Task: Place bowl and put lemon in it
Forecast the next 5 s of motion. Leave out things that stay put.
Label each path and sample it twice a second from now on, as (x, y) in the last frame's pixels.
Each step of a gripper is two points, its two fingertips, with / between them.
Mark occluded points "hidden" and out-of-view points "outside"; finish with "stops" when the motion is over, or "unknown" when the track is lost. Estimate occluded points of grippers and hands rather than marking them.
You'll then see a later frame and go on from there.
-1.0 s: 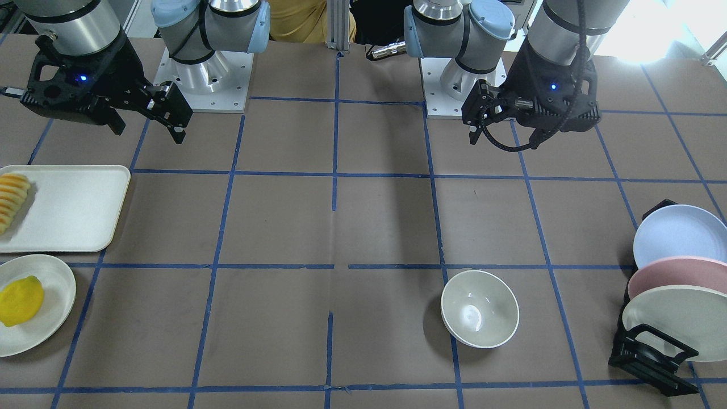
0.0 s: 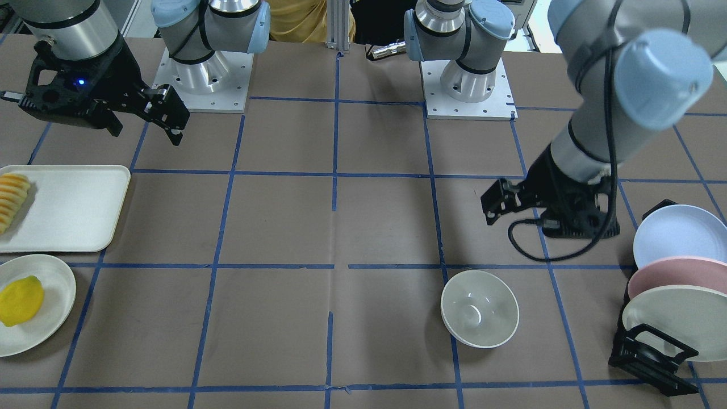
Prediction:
white bowl: (479, 308) (479, 308) (479, 309) (478, 309) (476, 310) (449, 302) (415, 291) (369, 274) (336, 261) stops
yellow lemon: (19, 301) (19, 301) (19, 301) (19, 301) (19, 301) (19, 301) (19, 301) (19, 301) (18, 299) (29, 278) (110, 259)
robot's left gripper: (540, 223)/(490, 222) (534, 297)/(489, 296) (532, 317)/(491, 316) (521, 315)/(493, 315) (506, 314)/(506, 314) (490, 309)/(490, 309) (391, 279)/(391, 279) (368, 265)/(368, 265) (371, 263)/(366, 263) (424, 248)/(382, 249) (544, 188)/(491, 186)
robot's right gripper: (177, 141)/(122, 133) (164, 157)/(108, 152) (103, 201)/(48, 198) (81, 256)/(28, 254) (49, 280)/outside (44, 290)/outside (43, 289)/outside (43, 301)/outside (38, 304)/(2, 305) (37, 284)/(4, 281) (123, 261)/(89, 254)

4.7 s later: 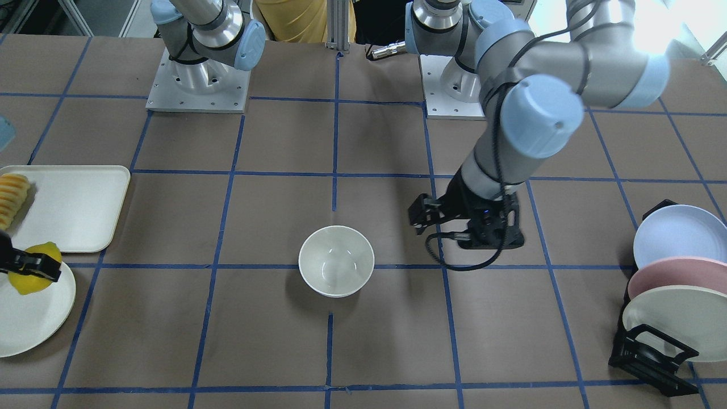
yellow lemon: (35, 268) (151, 254) (261, 241) (301, 247) (335, 252) (336, 257) (337, 262) stops
robot's left gripper: (466, 231)/(420, 231) (551, 169)/(497, 167) (547, 145)/(490, 143) (539, 143)/(483, 139) (536, 143)/(480, 138) (534, 142)/(478, 137) (532, 142)/(476, 137) (530, 140)/(475, 134) (532, 137)/(476, 131) (536, 130)/(479, 125) (537, 131)/(481, 126)
robot's right gripper: (56, 275)/(23, 270) (172, 257)/(139, 248) (288, 248)/(258, 239) (340, 249)/(310, 244) (347, 257)/(318, 253) (348, 265)/(320, 261) (354, 264)/(313, 258) (345, 253)/(302, 247) (279, 222)/(230, 216) (213, 156)/(160, 150) (206, 135)/(152, 129)

